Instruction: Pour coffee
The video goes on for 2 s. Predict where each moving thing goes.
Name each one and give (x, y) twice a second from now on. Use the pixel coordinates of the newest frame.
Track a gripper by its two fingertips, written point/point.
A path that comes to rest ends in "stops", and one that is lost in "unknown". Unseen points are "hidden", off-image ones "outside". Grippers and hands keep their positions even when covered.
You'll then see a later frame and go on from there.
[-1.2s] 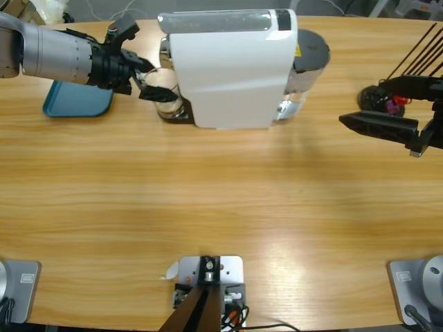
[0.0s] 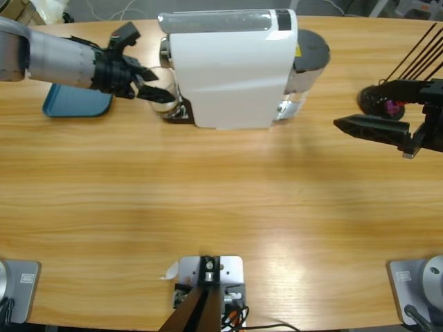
clear glass of coffee: (163, 92) (106, 74) (72, 63) stops
robot's left gripper: (157, 84)/(158, 85) (68, 47)/(69, 47) (65, 59)/(67, 59) (47, 52)/(80, 55) outside/(3, 53)

